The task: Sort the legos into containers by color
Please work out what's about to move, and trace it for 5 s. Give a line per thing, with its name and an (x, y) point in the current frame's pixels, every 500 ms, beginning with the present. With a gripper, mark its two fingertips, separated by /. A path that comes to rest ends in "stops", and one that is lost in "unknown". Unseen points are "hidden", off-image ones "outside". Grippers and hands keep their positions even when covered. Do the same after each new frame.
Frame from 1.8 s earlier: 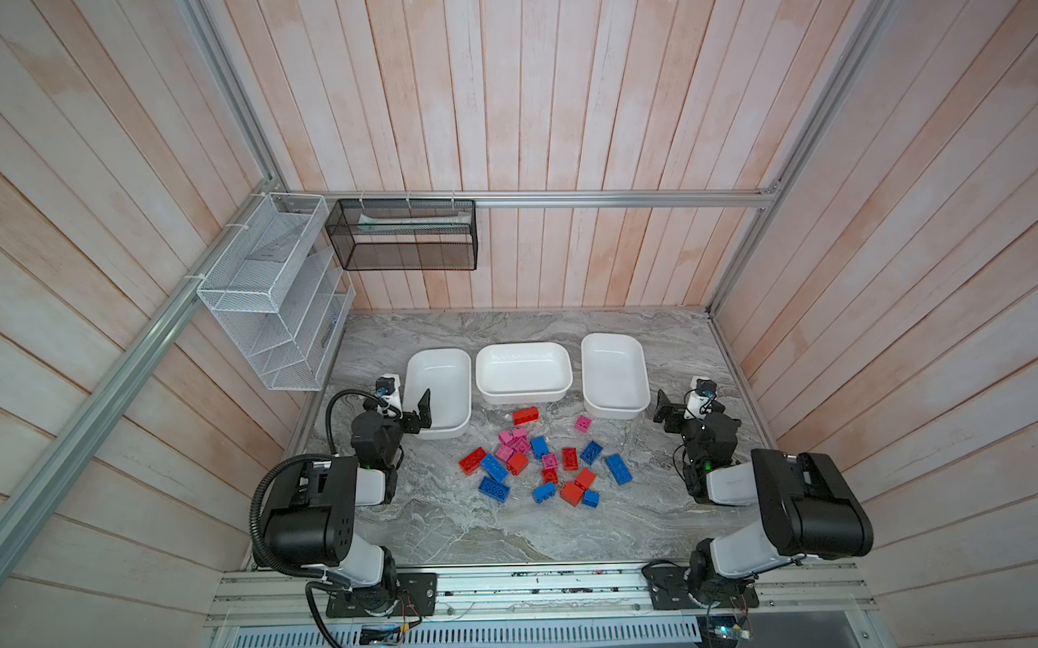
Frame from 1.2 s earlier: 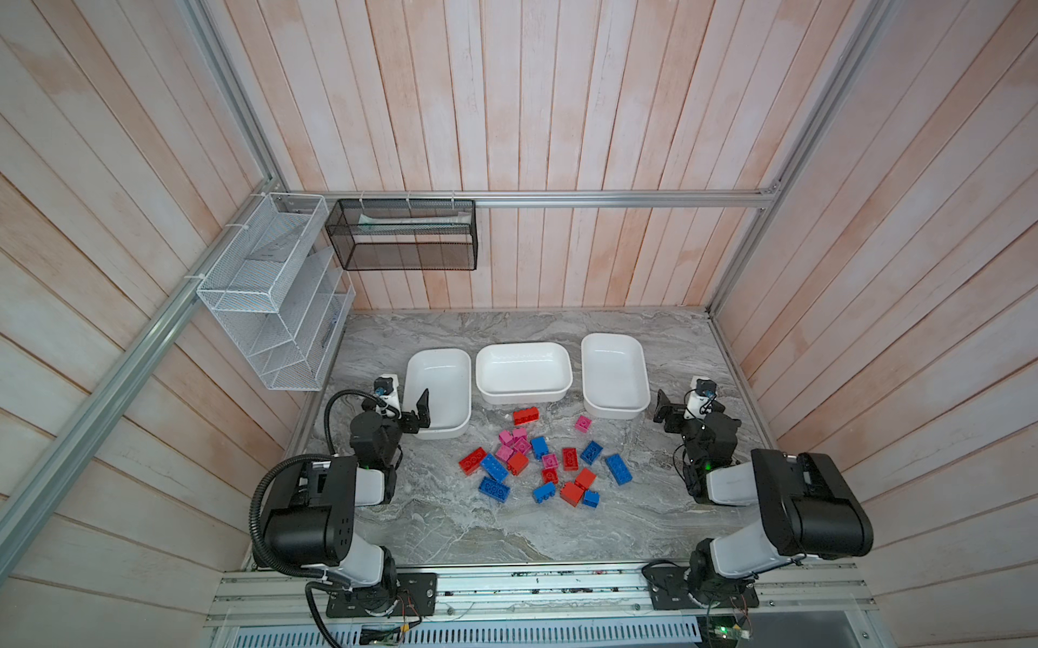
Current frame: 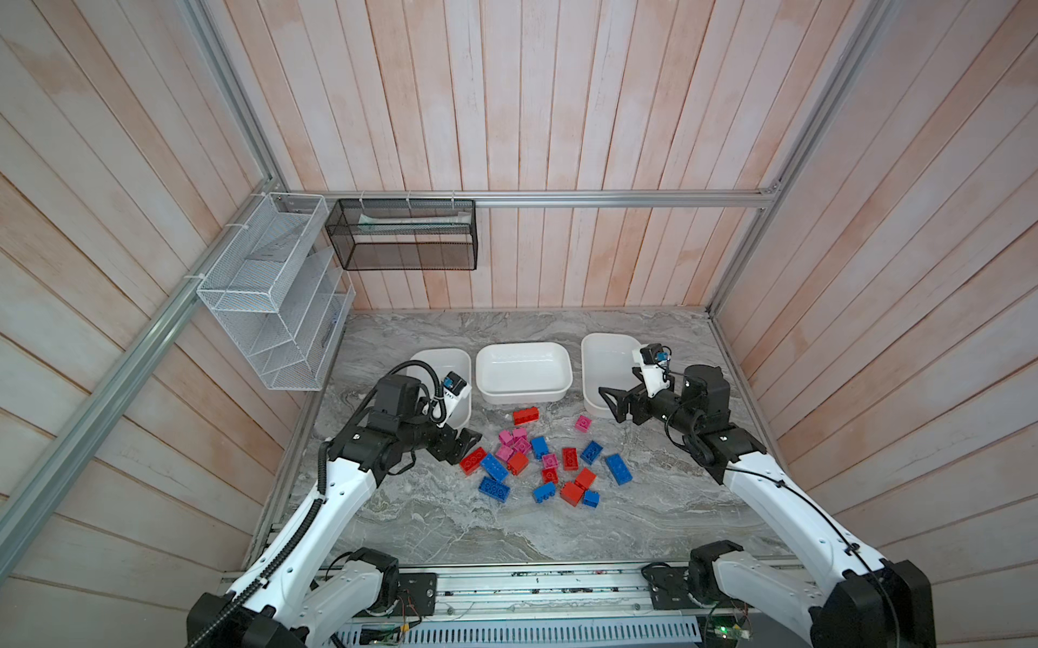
long red lego brick: (472, 460) (472, 460) (474, 460) (477, 459) (482, 445) (445, 401) hidden (436, 382) stops
robot's left gripper: (453, 415)/(480, 439) (453, 451)/(471, 471) (460, 459)/(474, 475) (467, 461)/(476, 473) (473, 452)/(481, 462) (434, 405)/(446, 409) (419, 390)/(431, 389) (415, 385)/(442, 382) (463, 444)/(492, 442) (465, 481)/(492, 471) (464, 487)/(488, 473)
robot's right gripper: (601, 389)/(632, 371) (598, 404)/(629, 386) stops

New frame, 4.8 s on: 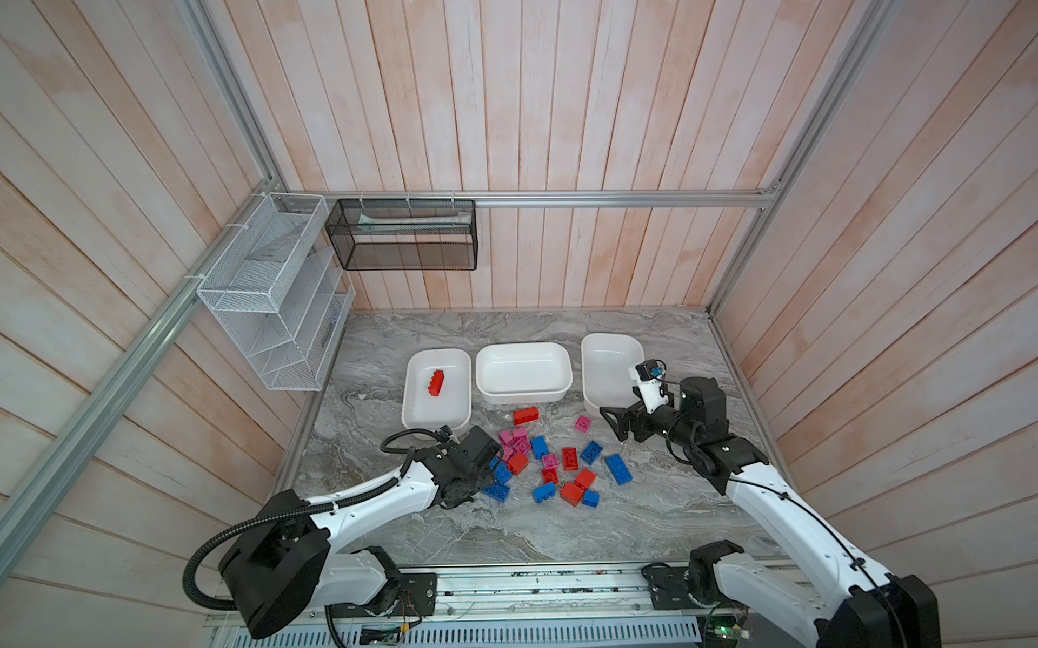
long blue lego brick: (493, 489) (494, 490) (493, 494) (488, 498) (487, 452) (494, 385) (503, 376) hidden (501, 371) stops
robot's left gripper: (461, 487)/(485, 473) (470, 492)/(495, 478) (476, 499)/(500, 486) (481, 497)/(494, 491) (483, 442)/(496, 439) (494, 364)/(505, 363) (493, 362)/(516, 361) (486, 431)/(516, 428) (482, 478)/(506, 469) stops

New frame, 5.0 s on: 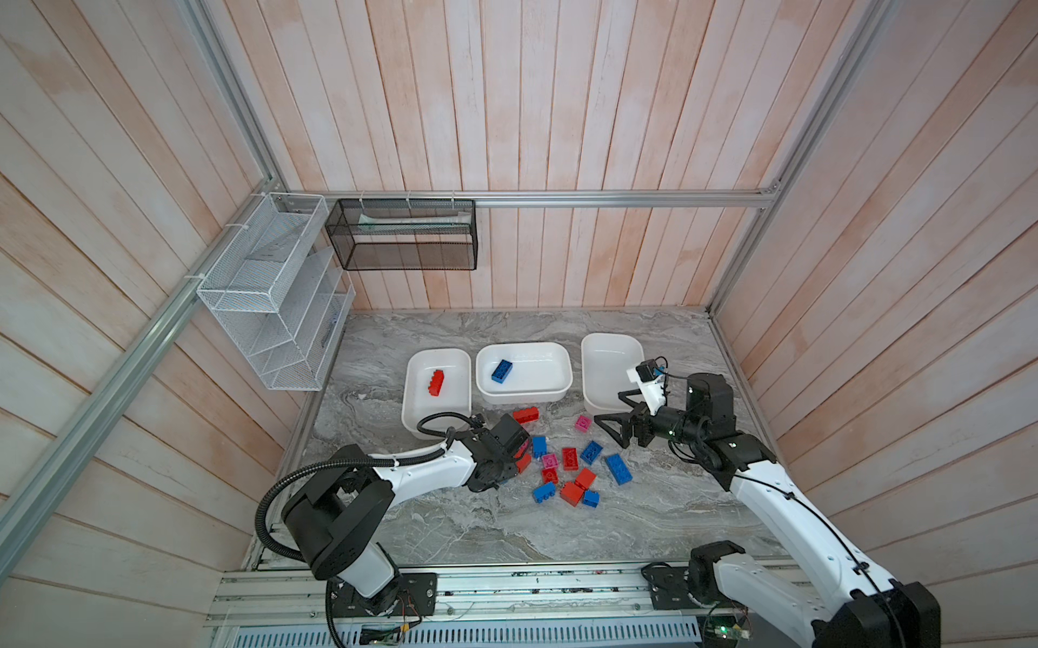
robot's left gripper: (487, 474)/(506, 467) (483, 474)/(492, 472) (501, 390)/(510, 389) (510, 378)/(520, 378) (504, 364)/(527, 365) (490, 430)/(514, 435) (493, 436)/(513, 443) (495, 429)/(513, 437) (498, 431)/(512, 437) (498, 431)/(509, 436) (561, 375)/(572, 379)
robot's right gripper: (596, 418)/(619, 397) (596, 418)/(619, 397) (599, 414)/(623, 394) (603, 410)/(629, 391) (602, 411)/(626, 393) (602, 413)/(625, 394) (602, 414)/(626, 394) (602, 415)/(626, 395) (603, 415)/(627, 395) (603, 414)/(628, 394) (616, 403)/(645, 388)

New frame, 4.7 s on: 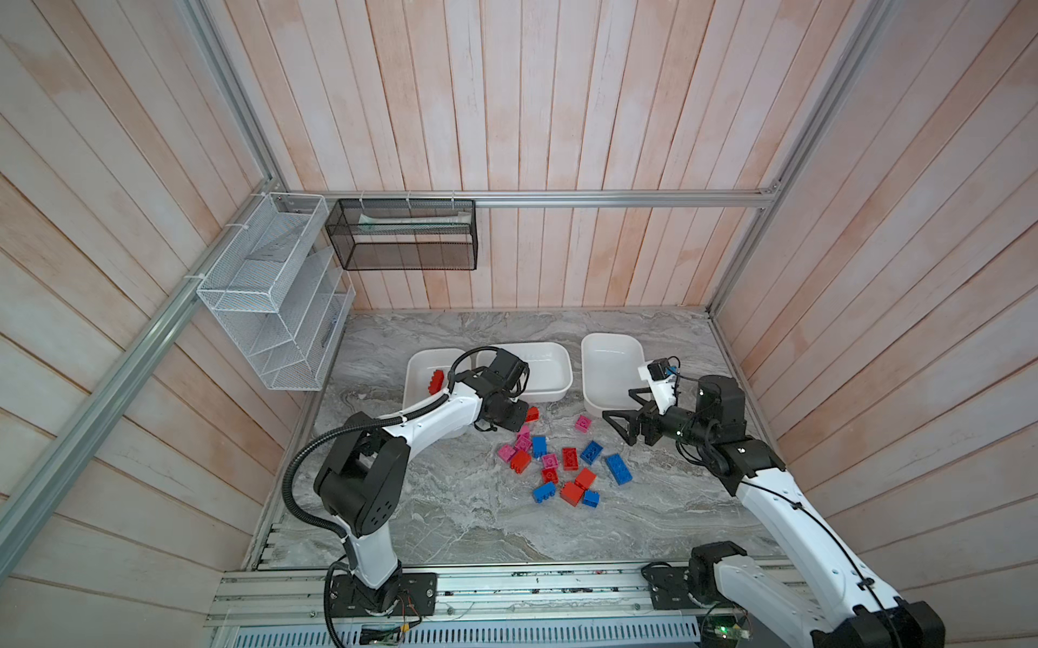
robot's left gripper: (511, 415)/(522, 419) (581, 369)/(592, 372) (601, 362)/(613, 366) (576, 368)/(599, 377) (496, 437)/(518, 445) (489, 445)/(507, 451) (498, 451)/(515, 458) (500, 453)/(511, 458) (560, 386)/(571, 390) (598, 368)/(608, 372) (587, 369)/(608, 376)
robot's right gripper: (604, 413)/(629, 394) (626, 396)/(657, 383) (635, 393)/(668, 382) (635, 399)/(667, 387) (630, 403)/(660, 388) (627, 404)/(657, 388) (627, 405)/(656, 390) (627, 405)/(656, 390) (625, 404)/(654, 390) stops

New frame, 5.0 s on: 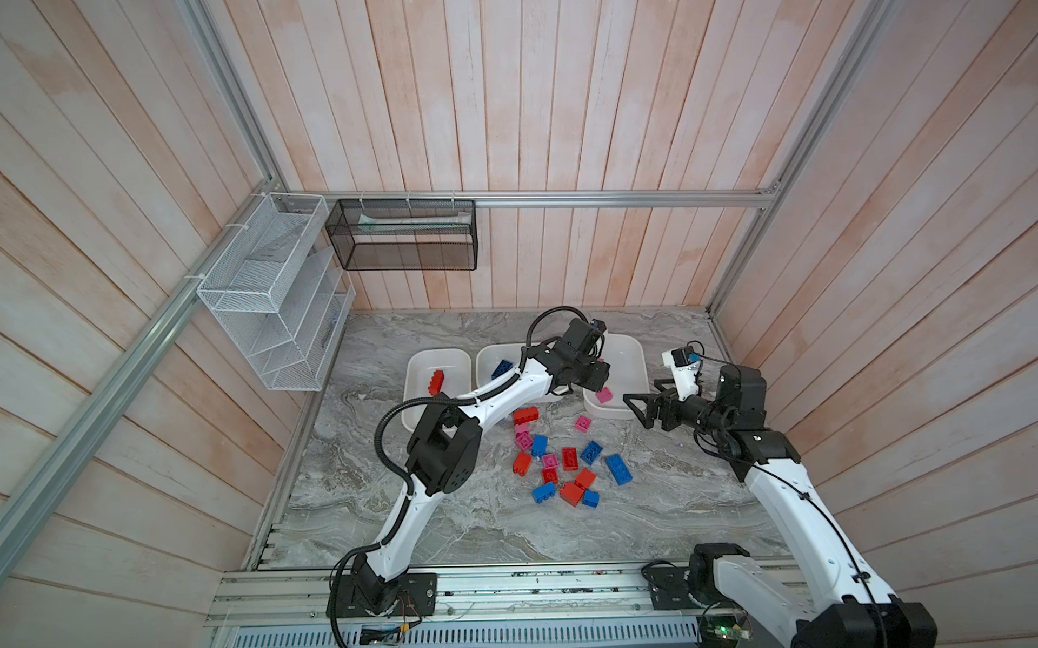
small pink lego brick: (522, 431) hidden hidden hidden hidden hidden hidden hidden hidden (600, 374) (600, 374)
robot's left gripper: (587, 369)/(608, 376) (525, 418)/(549, 426) (510, 428)/(533, 429) (515, 427)/(532, 427) (515, 421)/(528, 421) (583, 374)/(596, 377) (604, 368)/(616, 373) (587, 377)/(608, 390) (539, 402)/(550, 423) (528, 410)/(535, 428) (525, 408)/(531, 423)

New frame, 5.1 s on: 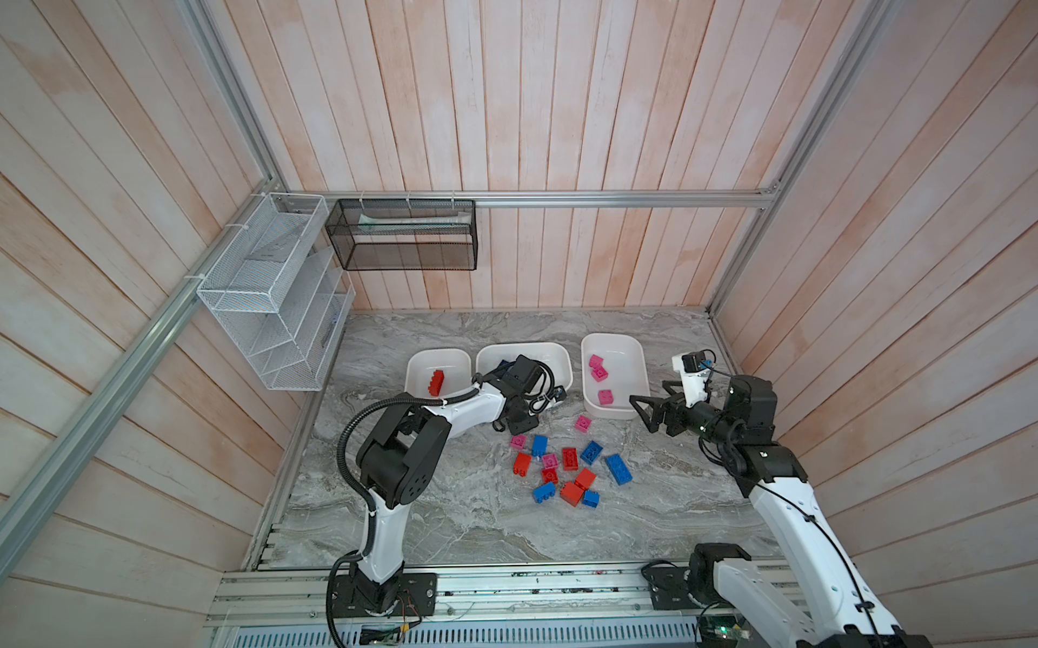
long red lego brick: hidden (527, 416) (523, 387) hidden hidden (451, 386) stops
robot's left gripper: (525, 410)/(530, 424) (530, 415)/(533, 423) (532, 389)/(538, 396) (461, 359)/(470, 361) (449, 378)/(458, 378) (443, 380)/(461, 381) (483, 395)/(505, 399) (504, 430)/(528, 436) (509, 439)/(526, 445) (523, 418)/(535, 422) (589, 373)/(600, 377)

